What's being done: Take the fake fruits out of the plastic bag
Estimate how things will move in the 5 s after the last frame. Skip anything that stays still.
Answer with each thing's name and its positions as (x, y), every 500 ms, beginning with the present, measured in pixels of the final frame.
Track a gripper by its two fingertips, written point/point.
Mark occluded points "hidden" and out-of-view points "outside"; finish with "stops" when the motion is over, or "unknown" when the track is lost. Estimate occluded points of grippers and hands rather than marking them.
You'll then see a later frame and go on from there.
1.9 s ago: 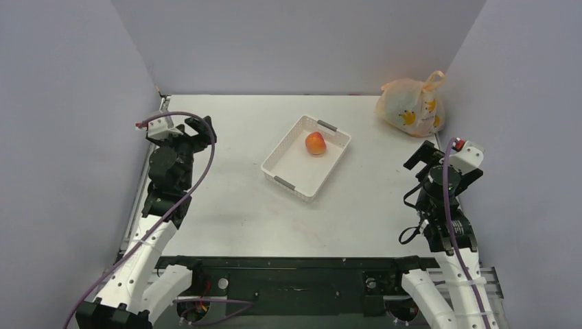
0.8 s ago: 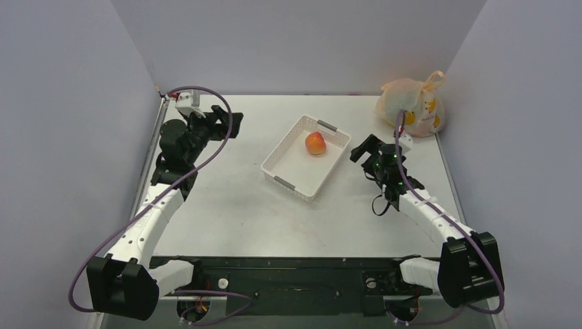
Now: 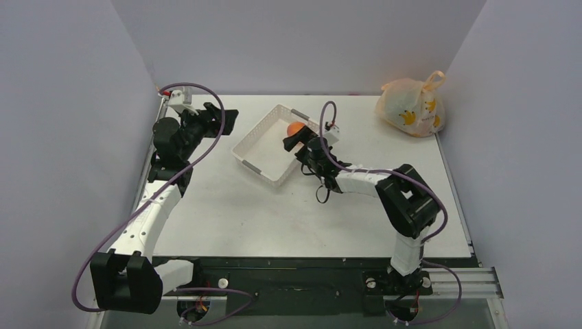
white plastic basket: (277, 144) (255, 134) (249, 131) stops
orange-red peach: (296, 132) (256, 125) (237, 133) (234, 142) (234, 147) (233, 148) (233, 148) (233, 148) (233, 148) hidden hidden
translucent orange plastic bag: (411, 107) (411, 107) (411, 107) (411, 107) (411, 107) (408, 108) (398, 115) (363, 139) (324, 167) (302, 186) (301, 184)
green melon: hidden hidden hidden hidden hidden hidden hidden hidden (306, 184) (290, 205) (289, 201)
bright red fruit: hidden hidden hidden hidden hidden hidden hidden hidden (310, 160) (291, 184) hidden
robot's left gripper: (216, 110)/(236, 110) (217, 111)/(237, 111) (222, 113)/(242, 113) (229, 115)/(248, 116) (232, 116)/(252, 118) (235, 118)/(254, 120) (236, 119)/(254, 121) (239, 122)/(256, 124) (257, 130)/(274, 133) (278, 148)/(294, 157) (287, 160)/(301, 169)
robot's right gripper: (284, 140)/(301, 152) (265, 130)/(285, 140) (368, 112)/(392, 124) (423, 101)/(443, 117) (423, 96)/(440, 113) (415, 98)/(424, 106) (402, 116)/(403, 117) (367, 140)/(368, 141) (318, 183)/(320, 183) (309, 199)/(321, 198) (339, 180)/(355, 182)

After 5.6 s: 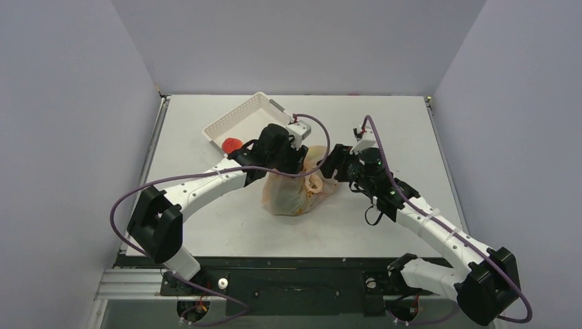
translucent orange plastic bag: (299, 183) (305, 185) (311, 190) (311, 190) (310, 190) (310, 191) (311, 192) (318, 190) (329, 186) stops
green melon: (288, 197) (289, 201) (298, 207) (298, 207) (298, 207) (300, 209) (302, 210) (309, 208) (314, 202) stops
robot's left gripper: (292, 160)/(302, 167) (304, 166)/(305, 167) (306, 171)/(307, 172) (307, 172)/(308, 173) (308, 173)/(309, 174) (311, 175)/(312, 176) (312, 177)/(313, 178) (312, 173)/(313, 174) (306, 168)/(307, 169) stops
robot's right gripper: (319, 163)/(333, 164) (301, 191)/(312, 190) (333, 179)/(349, 181) (330, 167)/(346, 167) (313, 174)/(321, 174) (316, 164)/(324, 167) (319, 168)/(323, 169) (344, 158)/(346, 159) (372, 165)/(375, 166) (358, 166)/(375, 166) (358, 164)/(371, 163)

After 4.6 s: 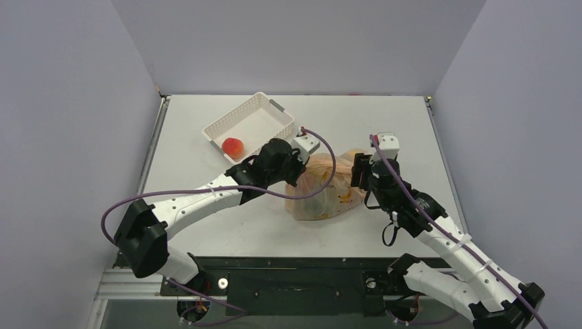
robot's left gripper: (304, 168)/(306, 169) (305, 169)/(306, 170) (303, 169)/(304, 170) (306, 172)/(307, 173) (310, 174)/(311, 175) (293, 169)/(298, 172) (319, 146)/(327, 156) (324, 167)/(326, 171) (308, 149)/(309, 150) stops
robot's right gripper: (354, 168)/(372, 166) (360, 163)/(369, 163) (364, 161)/(374, 163) (337, 168)/(356, 169) (367, 160)/(368, 161) (366, 160)/(368, 161) (354, 164)/(356, 164) (351, 167)/(352, 168) (380, 168)/(382, 169) (371, 165)/(386, 169) (350, 161)/(373, 159)

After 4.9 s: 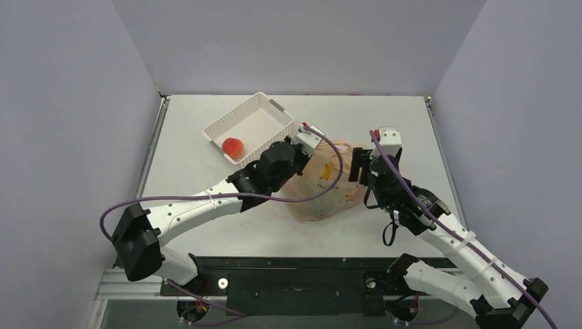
translucent orange plastic bag: (325, 183) (325, 183) (325, 183) (326, 182) (318, 184) (314, 185) (314, 185) (314, 185) (317, 175) (320, 165) (320, 161)
yellow bananas: hidden hidden hidden hidden (316, 170) (318, 168) hidden hidden hidden (309, 144) (308, 146)
dark purple grapes: hidden hidden hidden (347, 164) (335, 166) (330, 164) (331, 163) (332, 162) (334, 158) (336, 154) (338, 153)
robot's left gripper: (306, 147)/(307, 148) (304, 147)/(306, 148) (303, 147)/(305, 148) (299, 149)/(300, 150) (274, 164)/(278, 164) (267, 149)/(280, 151) (281, 141)/(299, 148) (290, 134)/(297, 136) (296, 93)/(298, 93) (290, 133)/(291, 133) (269, 156)/(270, 156)
robot's right gripper: (354, 161)/(377, 160) (346, 162)/(368, 161) (345, 168)/(365, 167) (392, 163)/(394, 164) (390, 159)/(392, 160) (373, 159)/(375, 160) (375, 162)/(377, 163) (377, 155)/(379, 155) (401, 126)/(403, 127) (389, 152)/(390, 153) (377, 170)/(387, 172)

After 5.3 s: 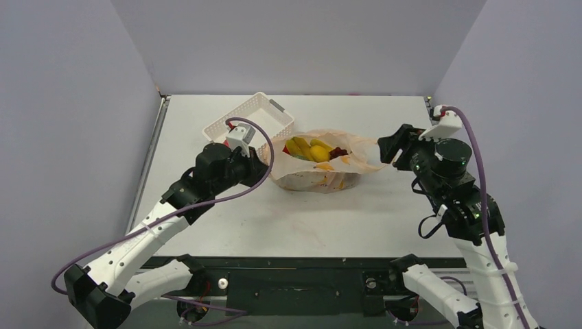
translucent orange plastic bag: (319, 162) (317, 164) (314, 170) (310, 176) (310, 178) (311, 178) (312, 178) (313, 177) (313, 176) (309, 182) (310, 183)
green melon: (301, 165) (301, 166) (300, 173) (300, 179) (300, 182) (302, 183) (303, 185) (304, 183) (303, 178) hidden hidden
yellow bananas: (306, 149) (304, 151) hidden hidden hidden hidden hidden (318, 164) (317, 164) hidden hidden
bright red fruit: (286, 152) (286, 154) (301, 163) (316, 172) (323, 177) (324, 178) (322, 179) (319, 177) (319, 175) (325, 188) hidden
robot's left gripper: (269, 167)/(270, 168) (266, 176)/(268, 176) (252, 197)/(253, 197) (248, 211)/(250, 210) (263, 178)/(273, 183) (317, 192)/(327, 198) (295, 210)/(305, 212) (301, 215)/(312, 217) (299, 218)/(310, 222) (307, 194)/(320, 201) (317, 206)/(326, 208)
robot's right gripper: (378, 139)/(397, 141) (309, 150)/(324, 148) (316, 191)/(330, 188) (315, 195)/(330, 193) (314, 187)/(329, 186) (321, 204)/(330, 204) (329, 201)/(339, 203) (327, 179)/(344, 187) (327, 169)/(345, 181) (339, 190)/(341, 191) (343, 189)/(345, 189)

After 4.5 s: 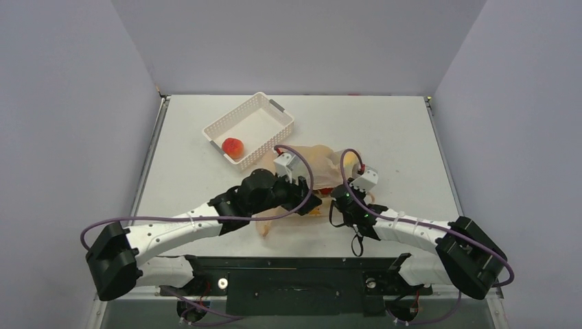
translucent orange plastic bag: (309, 183) (310, 183) (312, 183) (313, 184) (315, 182) (318, 182) (318, 185) (324, 185) (326, 186) (323, 188) (320, 188)
green melon: hidden hidden hidden hidden hidden hidden (316, 187) (321, 189) (331, 194) (296, 164) (239, 120)
bright red fruit: (326, 189) hidden hidden hidden hidden (334, 190) (334, 191) (341, 187) hidden hidden (340, 193)
robot's left gripper: (309, 193)/(321, 200) (316, 205)/(325, 207) (314, 196)/(324, 197) (314, 196)/(322, 196) (319, 190)/(327, 190) (326, 189)/(328, 189) (326, 190)/(328, 190) (318, 192)/(319, 192) (333, 207)/(334, 208) (310, 160)/(311, 160) (252, 123)/(253, 121)
robot's right gripper: (339, 191)/(341, 191) (343, 189)/(345, 190) (343, 192)/(344, 193) (342, 192)/(343, 192) (343, 193)/(345, 194) (345, 195)/(346, 195) (344, 194)/(346, 195) (356, 190)/(358, 190) (351, 187)/(353, 188) (355, 186)/(357, 187) (356, 192)/(357, 193)

